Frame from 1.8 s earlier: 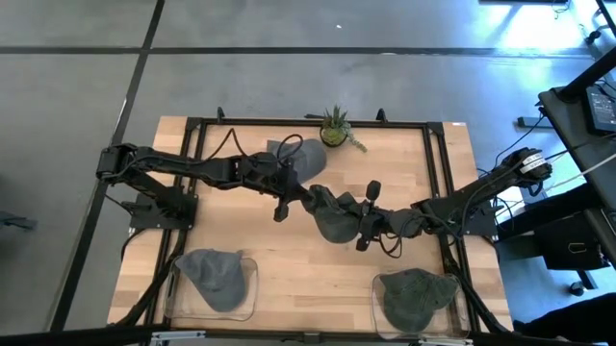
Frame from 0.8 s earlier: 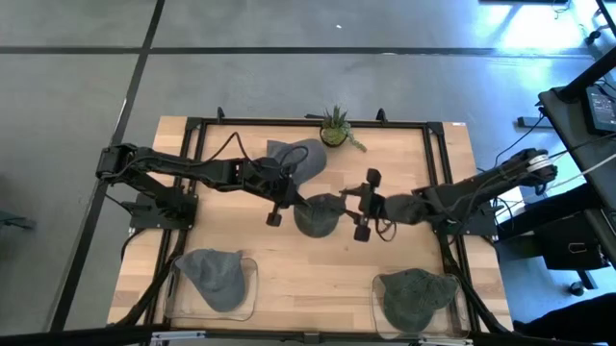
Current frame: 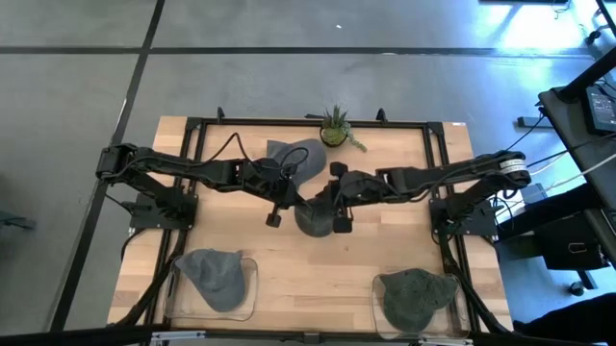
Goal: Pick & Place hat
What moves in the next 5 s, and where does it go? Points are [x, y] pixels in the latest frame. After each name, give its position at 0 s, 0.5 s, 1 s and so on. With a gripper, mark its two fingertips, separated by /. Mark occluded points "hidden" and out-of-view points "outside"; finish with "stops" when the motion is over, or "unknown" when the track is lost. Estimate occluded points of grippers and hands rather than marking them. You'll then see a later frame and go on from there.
dark green cap: [319, 213] [320, 209] [331, 203] [352, 218] [387, 264] [408, 293] [415, 300] stops
robot's left gripper: [307, 204]/[307, 204] [308, 195]/[308, 198] [305, 187]/[304, 196] [293, 167]/[294, 175] stops
robot's right gripper: [316, 205]/[316, 196] [319, 196]/[319, 194] [330, 191]/[330, 189] [357, 206]/[357, 204] [393, 248]/[392, 246] [415, 291]/[415, 289] [418, 315]/[418, 313] [421, 308]/[425, 299] [421, 304]/[427, 293] [419, 302]/[425, 291] [423, 313]/[431, 294]

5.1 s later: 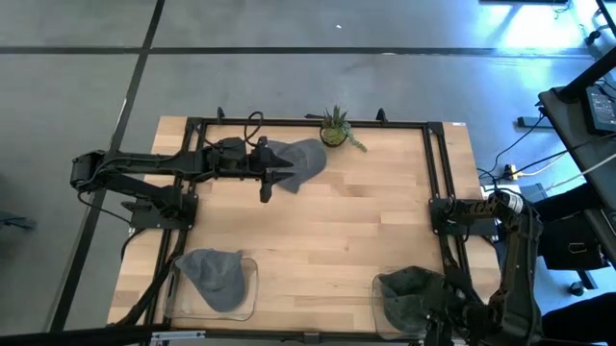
gray cap: [296, 162] [296, 162] [296, 162] [296, 162] [297, 162] [297, 162] [297, 161] [297, 175] [289, 197] [268, 226] [241, 252]
robot's left gripper: [293, 166]/[294, 174] [302, 167]/[304, 175] [289, 157]/[293, 163] [279, 156]/[287, 164] [268, 157]/[278, 162] [269, 163]/[279, 167] [275, 165]/[277, 166] [288, 166]/[288, 167] [279, 191]/[279, 191] [255, 217]/[255, 217] [211, 256]/[211, 256]
robot's right gripper: [419, 314]/[426, 294] [384, 279]/[390, 257] [358, 230]/[366, 212] [338, 223]/[338, 206] [342, 225]/[341, 209] [342, 226]/[341, 209] [344, 226]/[343, 210] [345, 226]/[344, 210] [346, 226]/[345, 209] [345, 221]/[346, 205] [346, 217]/[348, 201]

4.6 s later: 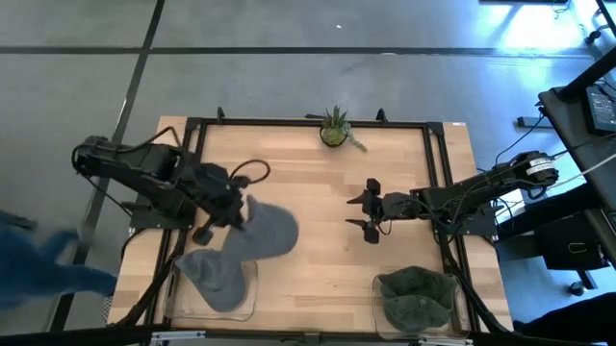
gray cap: [263, 232] [236, 257] [209, 283] stops
robot's left gripper: [247, 227]/[247, 228] [206, 256]/[206, 257] [192, 274]/[192, 274] [204, 282]/[202, 282] [219, 278]/[217, 280] [223, 274]/[216, 279] [230, 265]/[222, 274] [252, 207]/[249, 219] [248, 170]/[250, 180] [243, 161]/[247, 169] [236, 155]/[241, 160]
robot's right gripper: [346, 220]/[347, 204] [346, 217]/[348, 201] [346, 217]/[348, 201] [345, 217]/[348, 202] [345, 217]/[348, 202] [345, 218]/[348, 203] [346, 225]/[347, 210] [350, 232]/[347, 216] [375, 211]/[371, 196] [377, 204]/[374, 189] [382, 201]/[380, 185]

